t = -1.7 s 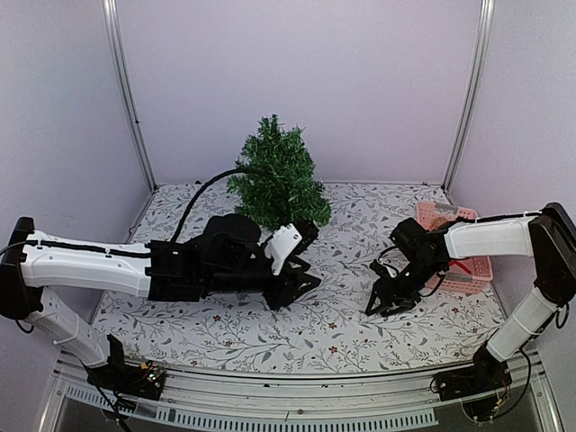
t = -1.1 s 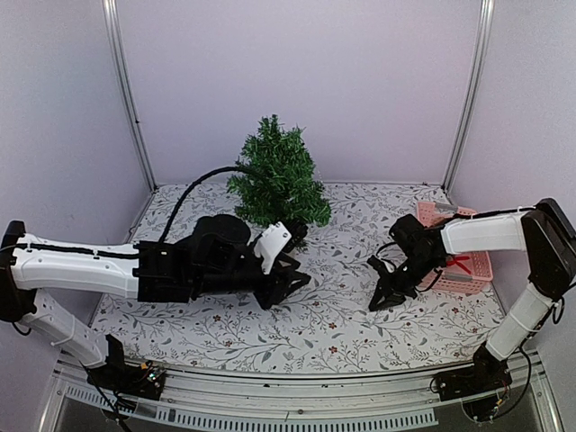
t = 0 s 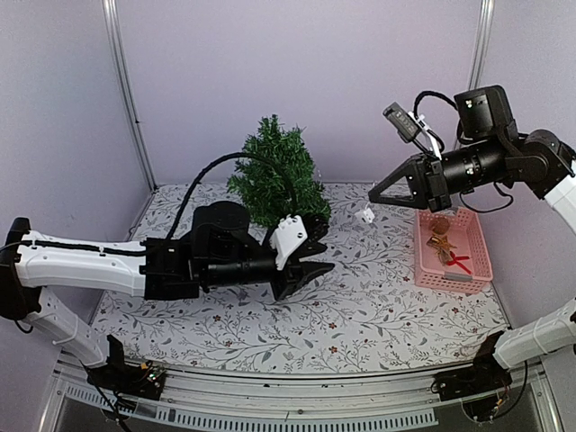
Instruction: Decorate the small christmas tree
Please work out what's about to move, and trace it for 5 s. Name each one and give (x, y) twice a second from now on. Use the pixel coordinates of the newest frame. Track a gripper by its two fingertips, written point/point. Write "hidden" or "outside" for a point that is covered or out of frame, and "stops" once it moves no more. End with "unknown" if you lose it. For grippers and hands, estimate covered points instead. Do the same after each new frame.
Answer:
wire light string with white battery box: (365, 218) (360, 193) (357, 175) (361, 163) (362, 150) (359, 133) (358, 126) (358, 125) (356, 122) (328, 112) (297, 107)
robot's left gripper: (326, 250)/(333, 267) (328, 223)/(339, 243) (344, 212)/(354, 228) (352, 209)/(359, 220) (352, 210)/(352, 210) (329, 185)/(332, 189) (343, 205)/(355, 223) (334, 193)/(346, 213) (347, 191)/(349, 194) (303, 169)/(303, 170) (242, 201)/(243, 201)
robot's right gripper: (370, 198)/(370, 198) (362, 174)/(362, 174) (366, 150)/(366, 150) (371, 137)/(371, 137) (373, 125)/(373, 125) (370, 106)/(370, 106) (366, 96)/(366, 96) (367, 97)/(367, 97) (370, 95)/(370, 95) (368, 74)/(368, 74) (328, 75)/(328, 75)

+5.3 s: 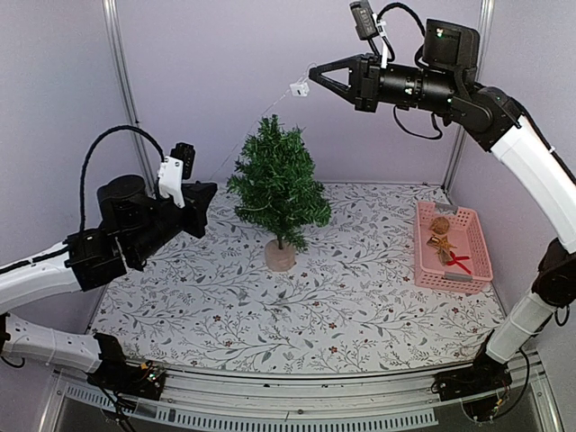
wire light string with white battery box: (276, 108) (251, 126) (215, 179) (207, 214) (201, 220) (194, 241) (202, 234) (204, 232) (208, 233) (213, 239) (232, 181)
robot's left gripper: (215, 187)/(215, 187) (197, 190)/(197, 190) (208, 176)/(208, 176) (209, 162)/(209, 162) (223, 151)/(223, 151) (229, 151)/(229, 151) (225, 150)/(225, 150) (223, 147)/(223, 147) (218, 146)/(218, 146) (216, 149)/(216, 149) (213, 175)/(213, 175)
robot's right gripper: (310, 75)/(310, 75) (287, 82)/(287, 82) (293, 68)/(293, 68) (308, 120)/(314, 112) (299, 193)/(302, 182) (258, 231)/(263, 215) (223, 241)/(233, 224) (200, 232)/(208, 217) (202, 231)/(202, 230) (203, 236)/(203, 236) (228, 172)/(229, 172)

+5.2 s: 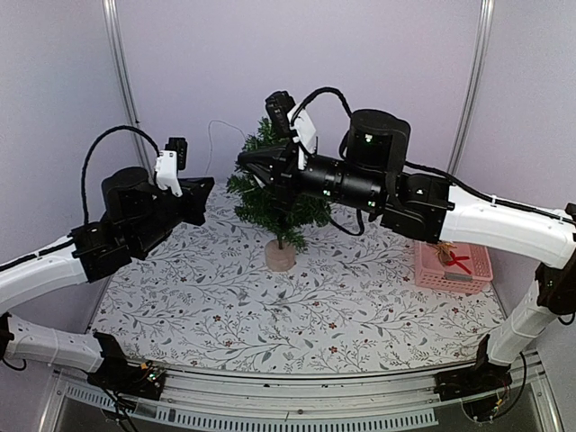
wire light string with white battery box: (239, 162) (251, 153) (261, 144) (268, 130) (273, 118) (271, 127) (278, 136) hidden hidden (317, 162) (330, 171)
robot's left gripper: (212, 181)/(212, 181) (220, 190)/(220, 190) (225, 211)/(225, 211) (226, 191)/(226, 191) (224, 172)/(224, 172) (222, 179)/(222, 179) (230, 188)/(230, 188) (231, 188)/(232, 188) (234, 189)/(234, 189) (237, 187)/(237, 187) (239, 188)/(239, 188)
robot's right gripper: (240, 160)/(240, 160) (261, 133)/(261, 133) (263, 125)/(263, 125) (274, 94)/(274, 94) (287, 79)/(287, 79) (280, 93)/(280, 93) (284, 102)/(284, 102) (287, 118)/(287, 118) (303, 148)/(303, 148) (317, 132)/(317, 132) (322, 153)/(322, 153)

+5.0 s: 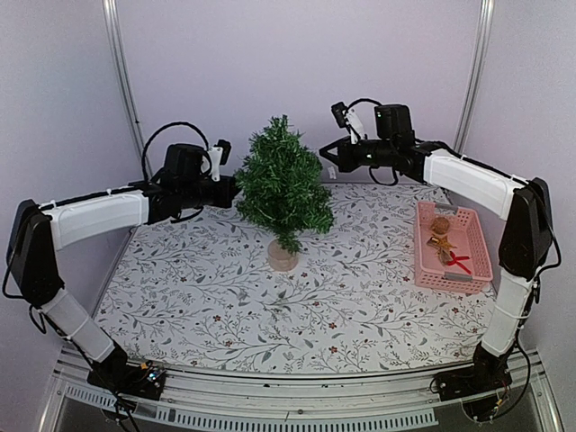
wire light string with white battery box: (329, 171) (335, 168) (337, 167) (339, 189) (335, 193) (330, 198) (331, 205) (329, 207) hidden hidden hidden
robot's left gripper: (239, 188)/(239, 188) (229, 182)/(242, 183) (209, 179)/(227, 181) (221, 181)/(236, 187) (229, 182)/(243, 190) (233, 185)/(246, 193) (232, 185)/(245, 193) (228, 185)/(242, 193) (217, 183)/(234, 191) (200, 186)/(221, 189) (201, 194)/(220, 195)
robot's right gripper: (322, 153)/(322, 153) (328, 150)/(328, 150) (329, 148)/(329, 148) (331, 167)/(331, 167) (326, 175)/(326, 175) (320, 176)/(320, 176) (317, 191)/(319, 194) (320, 182)/(328, 189) (337, 166)/(349, 177) (388, 165)/(405, 179) (439, 197)/(456, 212)

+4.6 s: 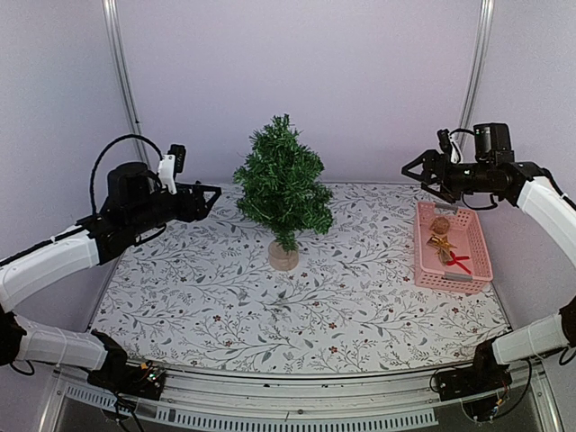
gold star tree topper: (441, 243) (441, 243) (441, 243) (441, 241) (441, 237) (441, 231) (444, 222) (453, 198) (404, 165) (355, 210) (311, 249)
robot's left gripper: (199, 189)/(220, 191) (203, 196)/(222, 198) (208, 199)/(226, 199) (212, 197)/(230, 198) (213, 196)/(232, 197) (213, 196)/(232, 196) (213, 196)/(232, 197) (202, 181)/(223, 183) (203, 154)/(216, 163) (253, 188)/(255, 206) (293, 218)/(291, 240)
robot's right gripper: (403, 171)/(421, 186) (448, 208)/(464, 223) (448, 237)/(458, 247) (443, 238)/(452, 246) (440, 242)/(448, 250) (443, 236)/(446, 238) (449, 227)/(449, 227) (462, 200)/(462, 201) (414, 164)/(414, 164) (366, 206)/(366, 205) (330, 247)/(330, 247)

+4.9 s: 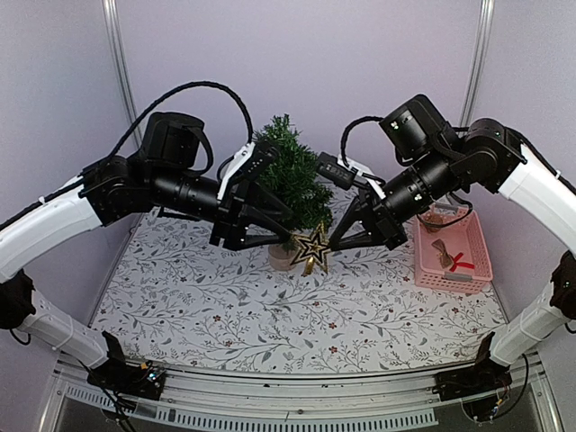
gold star tree topper: (311, 249) (309, 245) (266, 167) (229, 90) (243, 91) (252, 101) (257, 110) (256, 110) (254, 107) (257, 109) (261, 114)
robot's left gripper: (291, 217)/(290, 239) (303, 245)/(302, 246) (255, 169)/(255, 169) (221, 92)/(222, 92) (236, 95)/(236, 95) (243, 104)/(243, 104) (251, 116)/(251, 116) (249, 115)/(249, 115) (245, 107)/(245, 107) (251, 115)/(251, 115) (255, 119)/(255, 119)
robot's right gripper: (330, 247)/(330, 247) (325, 249)/(325, 248) (326, 182)/(340, 164) (335, 126)/(355, 120) (318, 137)/(335, 131) (313, 138)/(329, 131) (310, 138)/(326, 131) stops

